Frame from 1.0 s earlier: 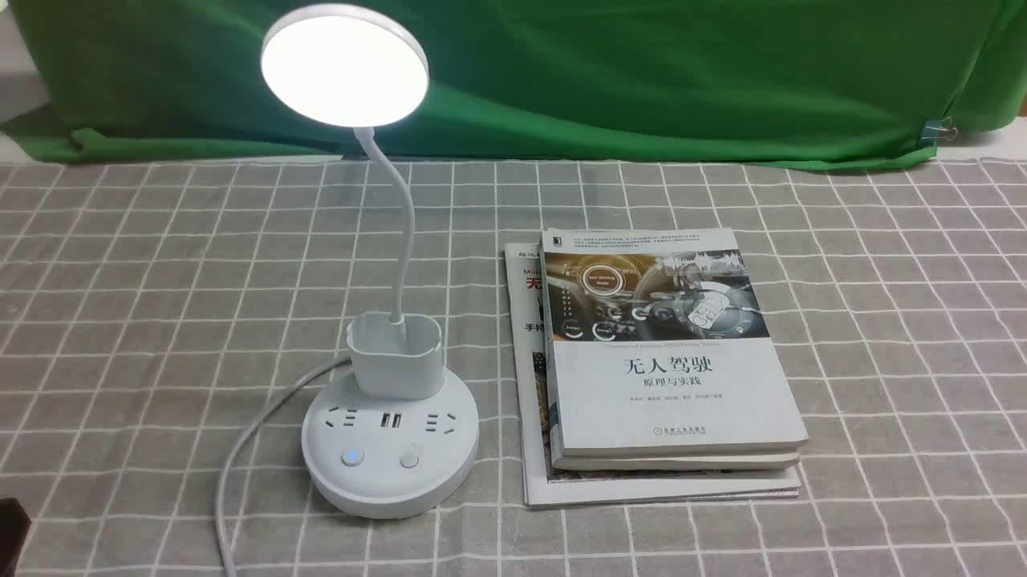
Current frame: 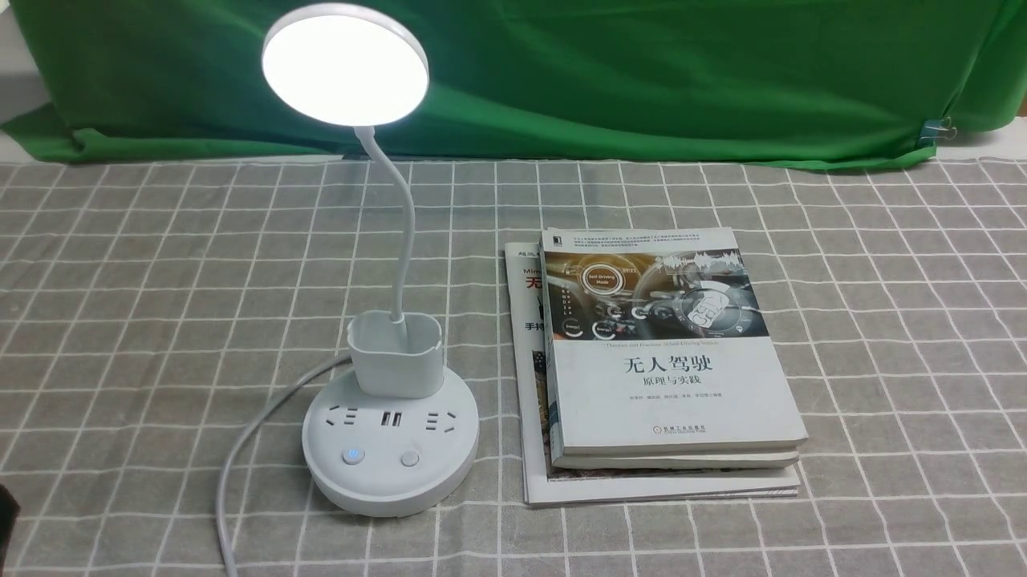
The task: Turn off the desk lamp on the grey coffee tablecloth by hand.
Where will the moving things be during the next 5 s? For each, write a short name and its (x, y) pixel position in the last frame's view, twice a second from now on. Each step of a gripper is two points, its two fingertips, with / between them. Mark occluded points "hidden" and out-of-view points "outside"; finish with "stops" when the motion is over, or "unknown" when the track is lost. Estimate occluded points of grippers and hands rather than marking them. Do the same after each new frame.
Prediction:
robot's left gripper: outside outside (6, 415)/(8, 414) (316, 481)/(316, 481) (421, 454)/(421, 454) (429, 466)/(429, 466) (425, 434)/(425, 434) (424, 467)/(424, 468) (418, 439)/(418, 439) (422, 465)/(422, 465) (351, 464)/(352, 464)

